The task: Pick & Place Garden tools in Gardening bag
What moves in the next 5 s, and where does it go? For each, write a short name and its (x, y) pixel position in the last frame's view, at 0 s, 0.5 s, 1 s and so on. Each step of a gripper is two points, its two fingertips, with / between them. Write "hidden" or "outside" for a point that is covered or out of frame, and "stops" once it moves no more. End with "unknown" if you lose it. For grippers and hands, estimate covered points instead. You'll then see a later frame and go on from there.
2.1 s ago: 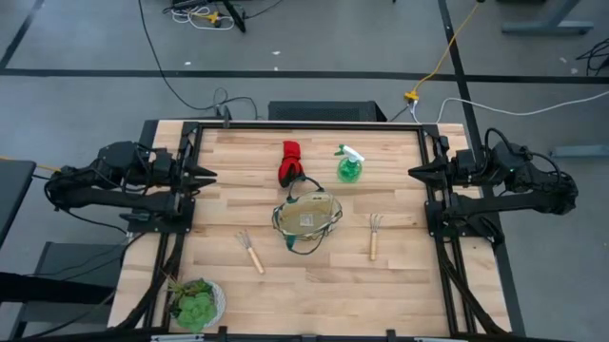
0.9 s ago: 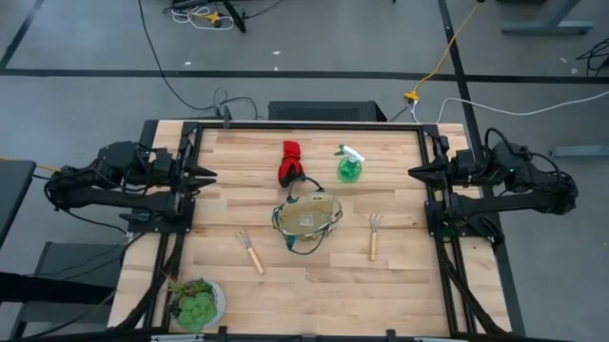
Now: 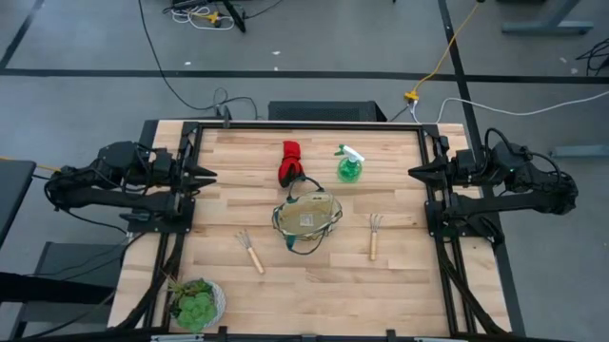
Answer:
robot's right gripper: (407, 173)/(406, 171) (407, 173)/(406, 171) (407, 173)/(406, 171) (407, 173)/(406, 171) (407, 173)/(406, 171) (409, 169)/(409, 167) (394, 169)/(394, 167) (388, 162)/(388, 160) (383, 158)/(383, 156) (382, 154)/(382, 152) (380, 143)/(380, 143)

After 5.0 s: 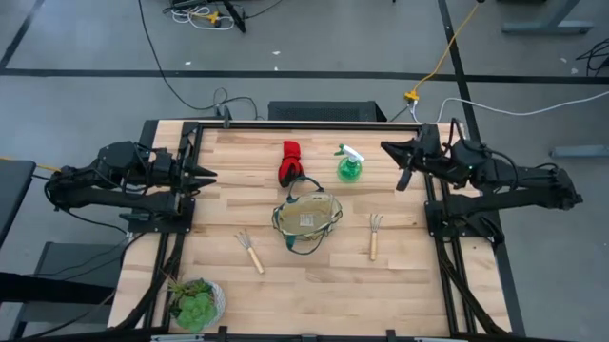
robot's right gripper: (380, 143)/(380, 143) (382, 130)/(382, 130) (373, 129)/(373, 129) (370, 134)/(371, 133) (371, 155)/(371, 155) (372, 186)/(372, 186) (380, 207)/(380, 207) (381, 214)/(381, 214) (380, 223)/(380, 223) (379, 234)/(379, 234) (376, 235)/(375, 235)

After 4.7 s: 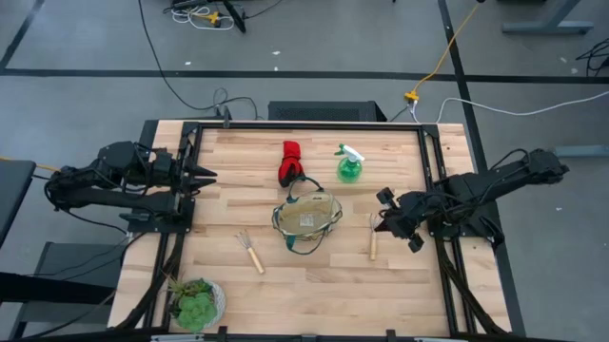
robot's right gripper: (376, 230)/(375, 230) (375, 236)/(375, 235) (377, 240)/(377, 239) (375, 238)/(374, 237) (371, 232)/(370, 231) (381, 251)/(379, 250) (386, 255)/(384, 254) (384, 254)/(382, 253) (383, 253)/(380, 251) (389, 251)/(377, 246) (388, 245)/(375, 239)

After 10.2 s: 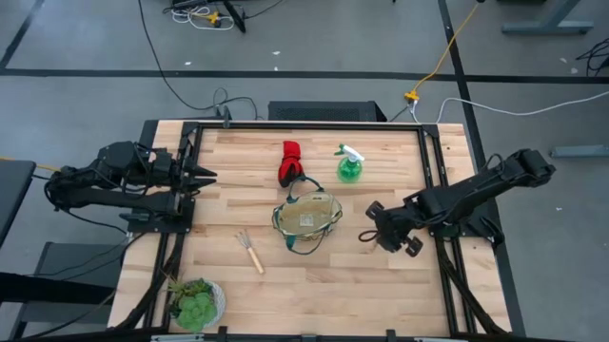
wooden-handled hand rake: (383, 231) (382, 232) (380, 229) (388, 224) (392, 221) (396, 218) (400, 213) (399, 198) (397, 183) (393, 174) (388, 163)
robot's right gripper: (381, 240)/(377, 236) (377, 240)/(374, 236) (375, 233)/(372, 229) (379, 224)/(377, 219) (386, 218)/(384, 213) (393, 215)/(391, 210) (393, 213)/(391, 208) (395, 199)/(394, 194) (393, 182)/(393, 176) (388, 171)/(388, 166) (382, 161)/(382, 156)

